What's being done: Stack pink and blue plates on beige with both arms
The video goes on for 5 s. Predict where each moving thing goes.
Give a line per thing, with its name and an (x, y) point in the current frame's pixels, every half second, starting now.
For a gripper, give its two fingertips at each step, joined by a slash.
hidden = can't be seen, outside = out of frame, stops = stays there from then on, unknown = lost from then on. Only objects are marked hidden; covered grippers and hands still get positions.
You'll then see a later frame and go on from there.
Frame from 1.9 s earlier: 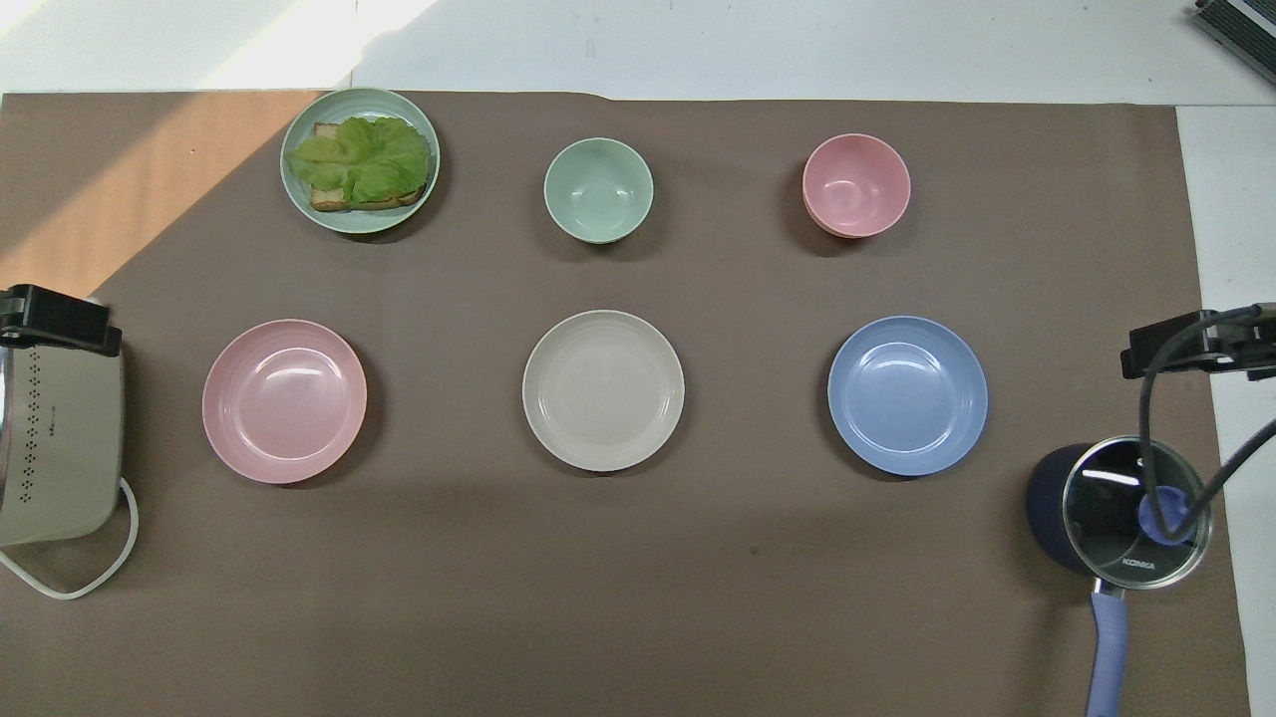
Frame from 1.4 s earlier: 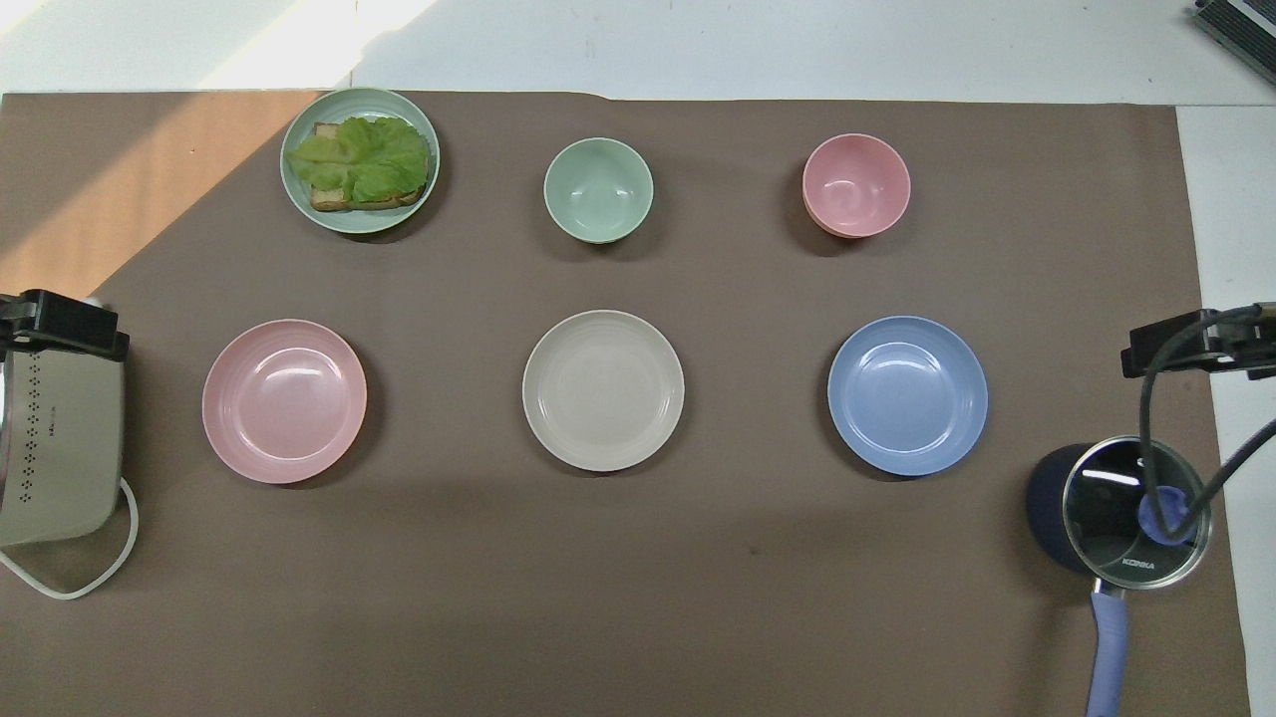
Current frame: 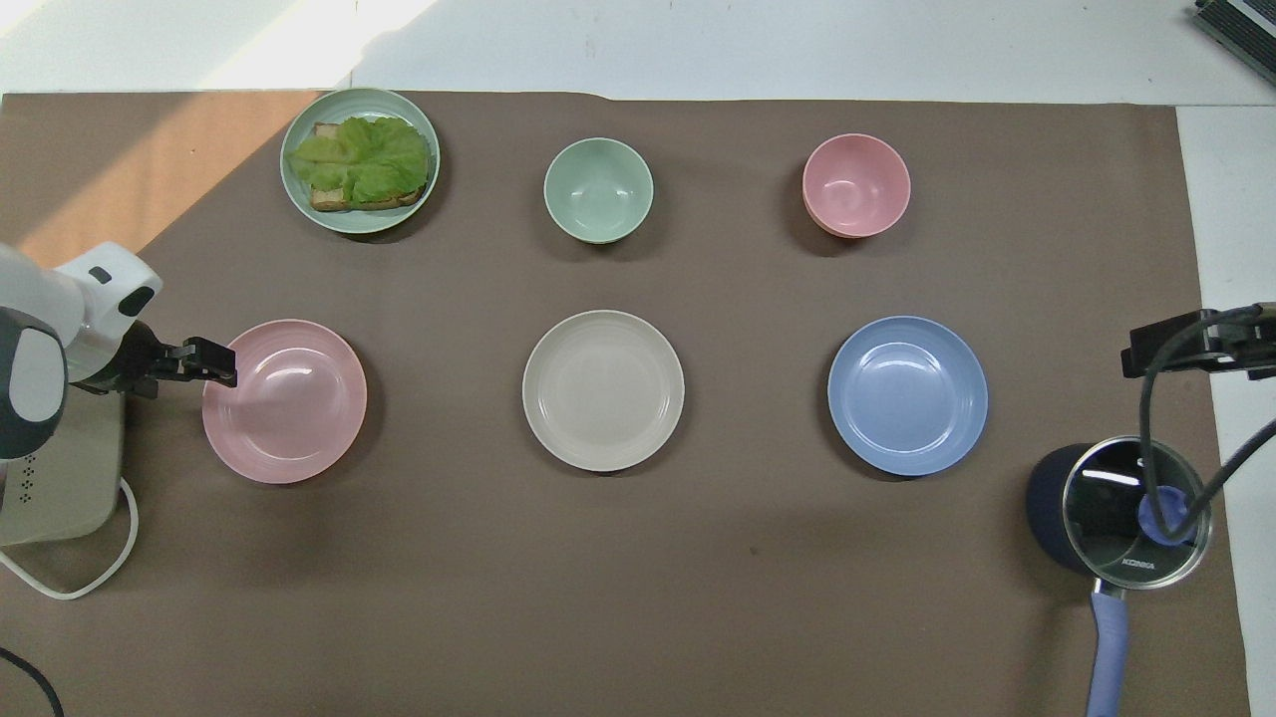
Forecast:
pink plate: (285, 400) (285, 400) (295, 409) (304, 420) (303, 409) (391, 381) (523, 368) (595, 379) (602, 388) stops
robot's left gripper: (228, 376)/(153, 388) (252, 413)/(181, 424) (240, 423)/(210, 427) (225, 433)/(220, 433) (211, 423)/(208, 423) (279, 402)/(275, 403) (452, 388)/(449, 389) (523, 393)/(503, 400) (511, 360)/(440, 387) (386, 314)/(306, 332) (296, 323)/(202, 331)
robot's right gripper: (1250, 365)/(1133, 363) (1251, 365)/(1133, 363) (1251, 365)/(1133, 363) (1251, 365)/(1133, 363) (1250, 365)/(1132, 363) (1250, 364)/(1132, 362) (1250, 363)/(1132, 361) (1250, 363)/(1132, 361) (1250, 363)/(1132, 362) (1250, 362)/(1132, 360) (1206, 346)/(1101, 343)

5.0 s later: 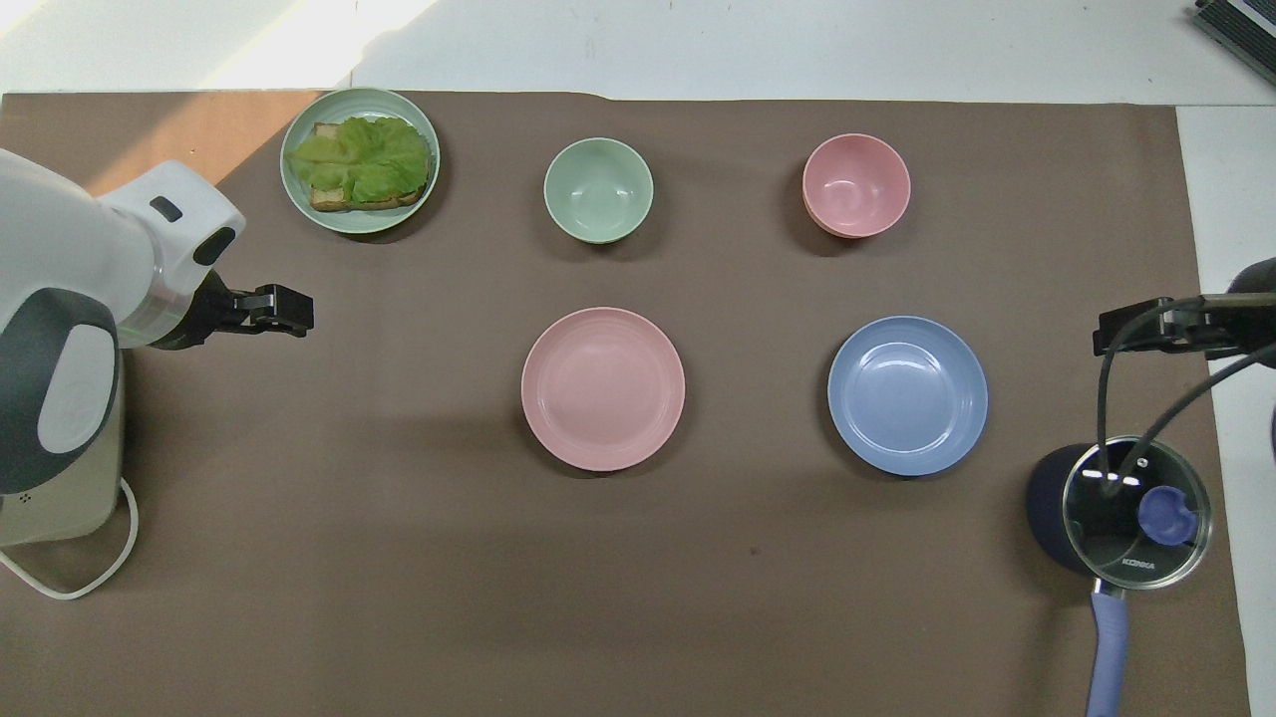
blue plate: (907, 394) (907, 394) (907, 394) (907, 394) (899, 381) (858, 366) (718, 360) (623, 379) (602, 390) stops
robot's left gripper: (297, 323)/(203, 331) (260, 321)/(164, 329) (174, 298)/(68, 308) (130, 289)/(20, 294) (151, 287)/(45, 292) (156, 285)/(51, 293) (158, 287)/(53, 293) (158, 288)/(53, 294) (158, 289)/(53, 295) (159, 289)/(54, 296) (168, 292)/(64, 298)
robot's right gripper: (1209, 346)/(1103, 343) (1126, 350)/(1042, 349) (1065, 370)/(996, 365) (1015, 390)/(963, 383) (976, 392)/(965, 390) (958, 367)/(955, 367) (798, 371)/(795, 371) (707, 392)/(704, 391) (685, 398)/(682, 398) (691, 389)/(683, 388) (747, 363)/(685, 353)

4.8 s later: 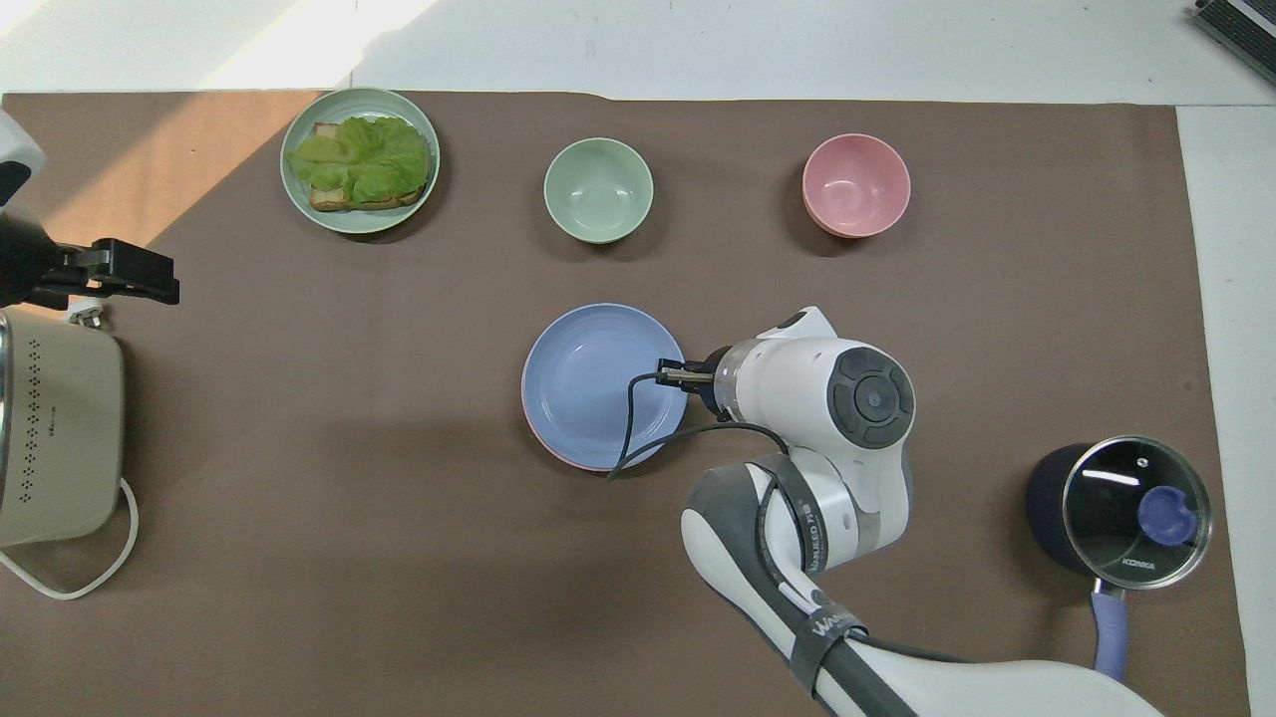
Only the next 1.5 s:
robot's right gripper: (706, 379)/(670, 374) (869, 331)/(788, 319) (1087, 349)/(989, 332) (1238, 355)/(1121, 342)

